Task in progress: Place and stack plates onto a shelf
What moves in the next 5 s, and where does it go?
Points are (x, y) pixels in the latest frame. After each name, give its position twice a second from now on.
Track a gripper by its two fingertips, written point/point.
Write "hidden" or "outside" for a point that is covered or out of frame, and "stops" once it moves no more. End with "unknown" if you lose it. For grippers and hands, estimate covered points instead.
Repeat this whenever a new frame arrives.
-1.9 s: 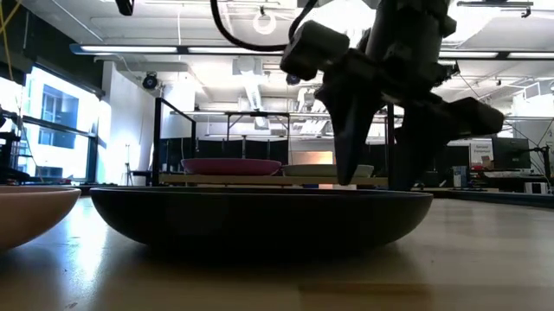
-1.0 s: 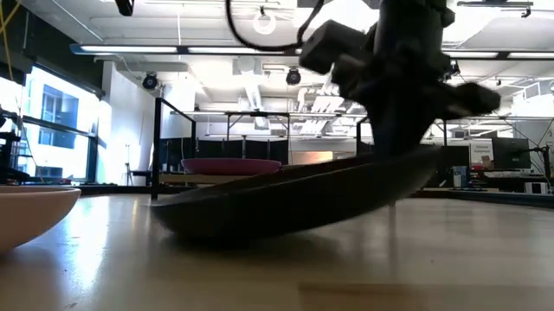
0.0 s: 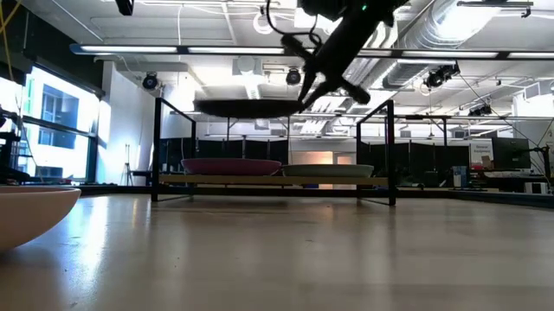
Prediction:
black plate: (248, 108) (235, 138) (232, 149) (230, 150) (222, 160) stops
robot's right gripper: (297, 110)/(297, 110) (274, 144)/(274, 144) (272, 148)/(273, 149) (261, 130)/(276, 144) (258, 126)/(275, 141) (294, 57)/(310, 74) (359, 33)/(373, 47) outside/(415, 31) outside outside outside

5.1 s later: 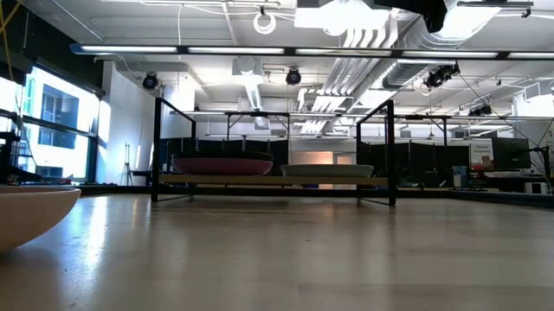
peach plate: (22, 216) (22, 216) (20, 200) (18, 198) (17, 204) (16, 208) (16, 207) (59, 128) (147, 22) (207, 53) (213, 63)
robot's left gripper: outside outside outside outside outside outside outside outside (151, 61)/(151, 61) (172, 92)/(172, 92) (180, 99)/(180, 99)
robot's right gripper: outside outside/(375, 3) outside/(377, 10) outside/(377, 11) outside/(377, 11) outside/(377, 12) outside/(378, 13) outside/(377, 12) outside/(361, 21) (303, 15)/(316, 47) (278, 37)/(296, 72)

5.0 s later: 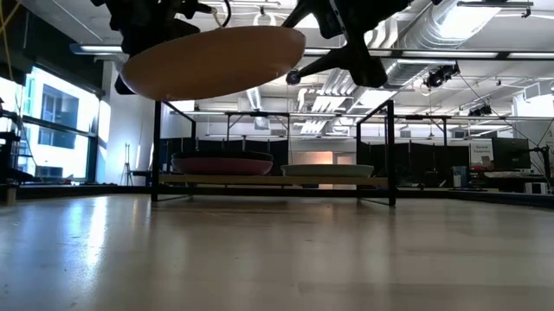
black plate: (222, 160) (222, 160) (222, 160) (222, 160) (222, 160) (222, 160) (222, 160) (222, 160) (220, 160) (218, 160) (210, 159)
peach plate: (213, 63) (220, 72) (270, 53) (319, 35) (396, 61) (418, 123) (398, 148) (366, 146) (337, 149) (330, 158) (312, 161)
purple plate: (222, 167) (222, 167) (222, 167) (222, 167) (222, 167) (222, 167) (222, 167) (222, 167) (220, 167) (218, 167) (209, 167)
pale green plate: (327, 171) (327, 171) (327, 171) (327, 171) (327, 171) (324, 171) (321, 171) (319, 171) (317, 171) (315, 171) (308, 171)
wooden shelf with black frame: (274, 168) (274, 168) (274, 168) (274, 168) (274, 168) (274, 168) (274, 168) (274, 168) (271, 168) (269, 168) (261, 168)
robot's left gripper: (180, 99)/(180, 99) (181, 96)/(182, 94) (158, 38)/(160, 31) outside (158, 3)/(158, 3) (162, 8)/(162, 8) stops
robot's right gripper: (278, 37)/(296, 72) (288, 63)/(290, 66) (337, 56)/(337, 56) (368, 35)/(368, 35) (429, 54)/(429, 54) (469, 115)/(469, 115) (450, 133)/(450, 133) (406, 142)/(406, 142) (376, 148)/(376, 148) (365, 147)/(374, 155) (365, 146)/(382, 159)

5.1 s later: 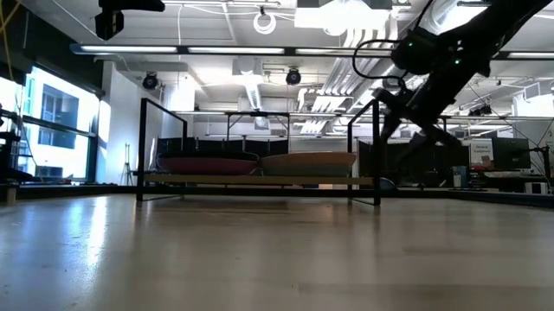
robot's left gripper: (164, 10)/(164, 10) (166, 11)/(166, 11) outside outside outside outside (145, 5)/(145, 5) (138, 15)/(138, 15) (143, 59)/(143, 59) (143, 64)/(143, 64) (143, 65)/(143, 65)
robot's right gripper: (374, 150)/(390, 161) (414, 109)/(420, 114) outside outside outside outside outside outside outside (428, 6)/(428, 6) (449, 29)/(449, 29)

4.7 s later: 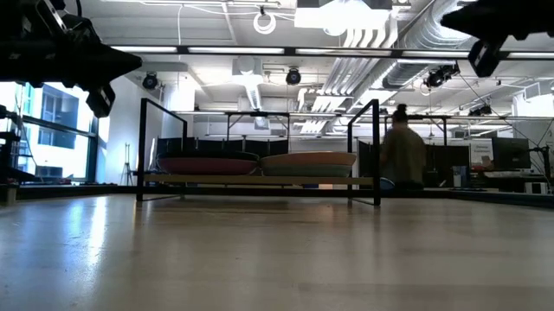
robot's right gripper: (441, 19)/(441, 19) (447, 31)/(447, 31) (448, 52)/(448, 52) (436, 63)/(436, 63) (435, 78)/(435, 78) stops

